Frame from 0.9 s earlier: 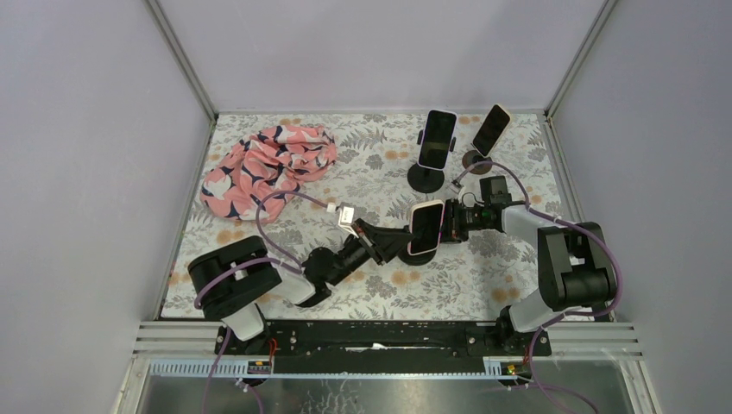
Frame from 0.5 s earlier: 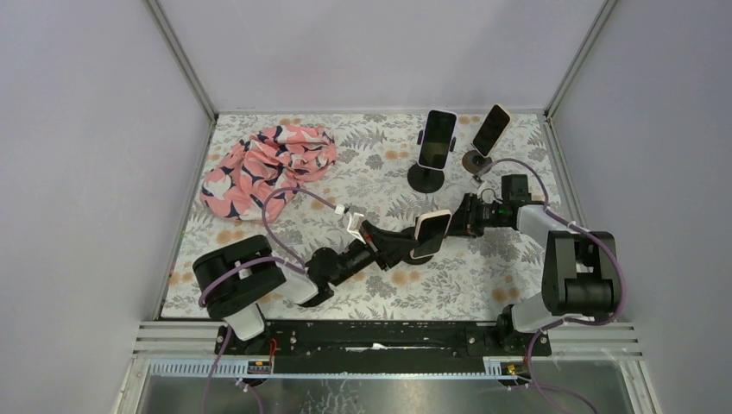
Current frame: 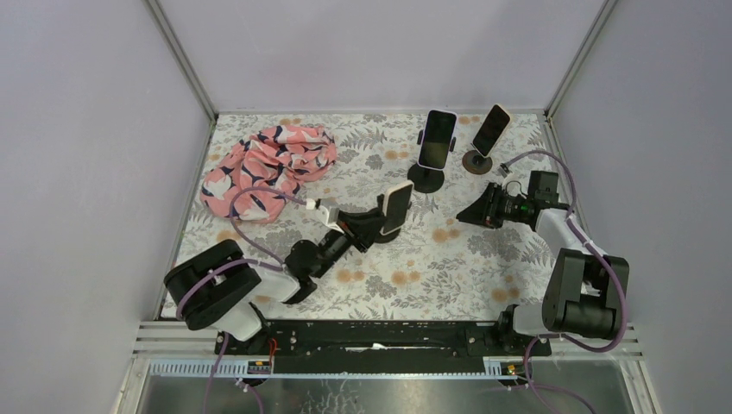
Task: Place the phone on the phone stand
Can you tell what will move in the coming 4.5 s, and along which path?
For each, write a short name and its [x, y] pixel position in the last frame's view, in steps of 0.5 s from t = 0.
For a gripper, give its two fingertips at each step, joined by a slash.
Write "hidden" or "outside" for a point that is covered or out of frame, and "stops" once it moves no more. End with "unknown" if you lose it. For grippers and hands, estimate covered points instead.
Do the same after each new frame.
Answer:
phone with cream case: [396, 207] [361, 172] stops
black round-base phone stand: [387, 222] [350, 190] stops
robot's left gripper: [380, 210]/[385, 213] [347, 177]/[351, 178] [346, 177]/[353, 178] [344, 179]/[354, 181] [336, 185]/[353, 193] [301, 174]/[324, 182] [279, 149]/[310, 156] [265, 150]/[295, 157] [262, 156]/[291, 164] [263, 163]/[292, 170]
robot's right gripper: [457, 216]/[459, 218] [461, 212]/[463, 213] [463, 211]/[465, 212] [463, 211]/[465, 212] [462, 211]/[466, 213] [484, 191]/[508, 184] [544, 133]/[598, 120] [543, 137]/[598, 127] stops

